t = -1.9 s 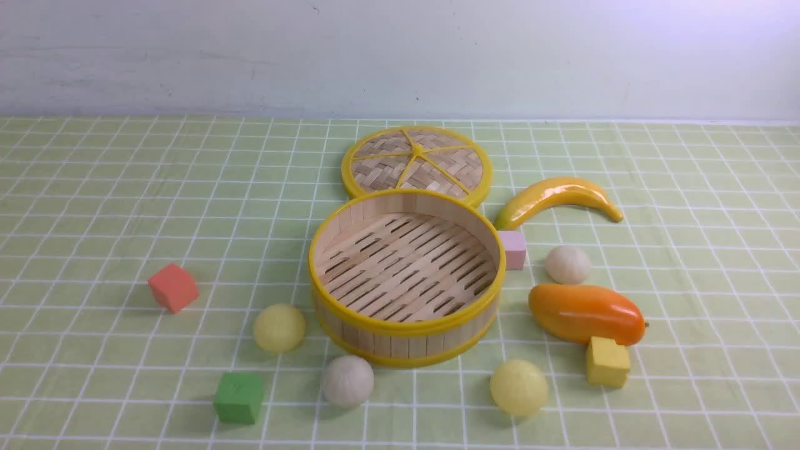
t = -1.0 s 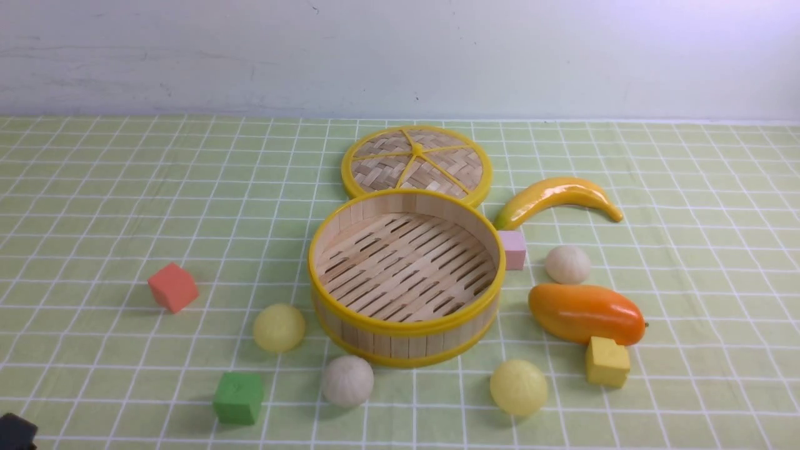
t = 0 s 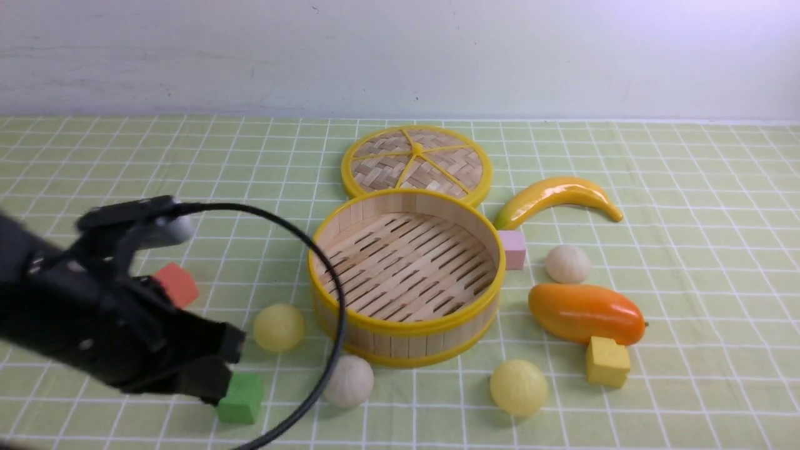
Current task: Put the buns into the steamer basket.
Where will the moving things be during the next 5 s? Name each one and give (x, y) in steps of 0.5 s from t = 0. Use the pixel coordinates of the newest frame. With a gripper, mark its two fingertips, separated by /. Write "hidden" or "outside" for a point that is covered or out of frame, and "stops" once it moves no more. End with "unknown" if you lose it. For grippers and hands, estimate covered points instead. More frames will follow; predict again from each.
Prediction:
yellow bun: (279, 328) (279, 328) (278, 330) (278, 332) (308, 306) (358, 262) stops
white bun: (348, 381) (348, 381) (348, 381) (348, 381) (348, 381) (348, 381) (348, 381) (348, 381) (347, 382) (350, 378) (372, 349)
robot's left gripper: (217, 385)/(217, 385) (270, 311)/(270, 311) (270, 285)/(292, 291) (277, 309)/(296, 314) (273, 286)/(273, 286) (362, 245)/(363, 245) (330, 214)/(370, 218) (335, 382)/(335, 382) (342, 361)/(372, 372) (346, 379)/(347, 379) (401, 259)/(402, 259)

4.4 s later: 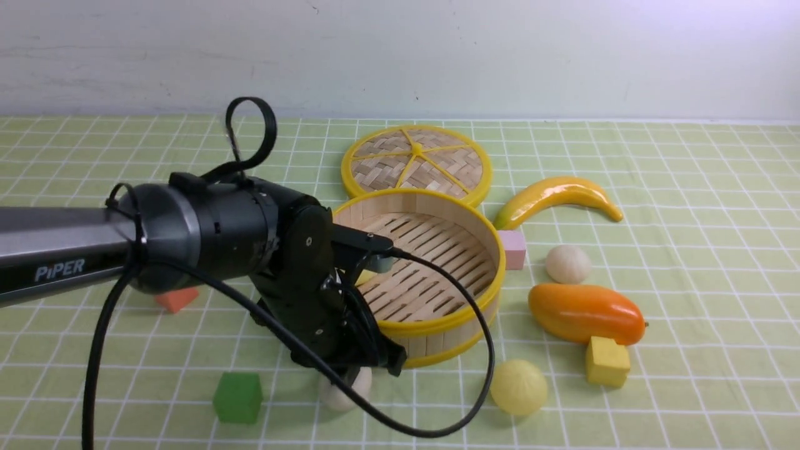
white bun: (345, 384) (368, 355) (390, 326) (412, 297) stops
robot's left gripper: (347, 376)/(354, 379) (389, 267)/(389, 267) (398, 281)/(423, 291) (344, 187)/(344, 187) (136, 388)/(136, 388) outside outside stops
robot's right gripper: outside outside outside outside outside outside (604, 383)/(608, 382) (490, 380)/(520, 369) (509, 347)/(538, 339) (502, 366)/(531, 359) (515, 374)/(521, 372)

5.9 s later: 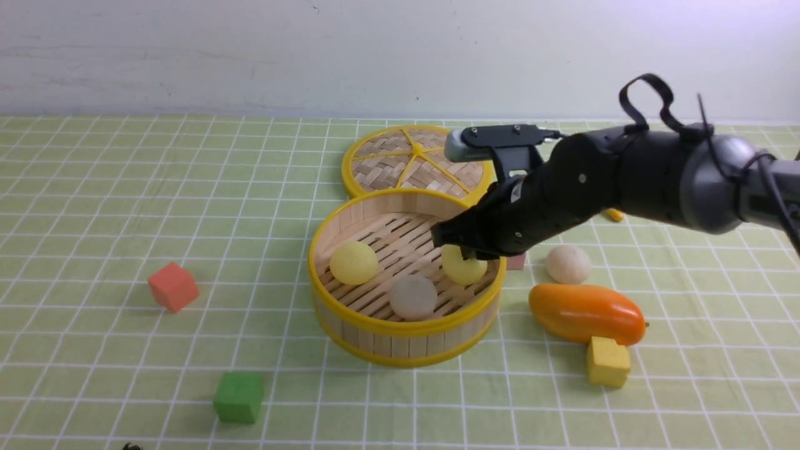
white bun: (568, 265) (568, 265) (568, 265) (568, 265) (522, 234) (477, 204) (426, 223) (403, 244) stops
robot's right gripper: (463, 249)/(469, 248) (482, 223)/(525, 211) (570, 248)/(606, 247) (560, 248)/(584, 248) (568, 252)/(575, 252) (536, 160)/(538, 160) (407, 229)/(412, 228) (443, 160)/(488, 153) (752, 281)/(759, 279) outside outside

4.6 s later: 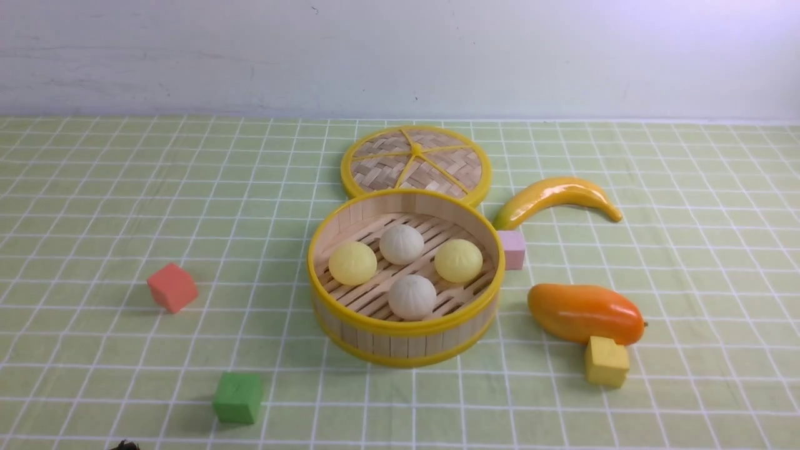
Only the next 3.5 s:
robot's left gripper: outside outside outside (69, 426)/(80, 429) outside stops

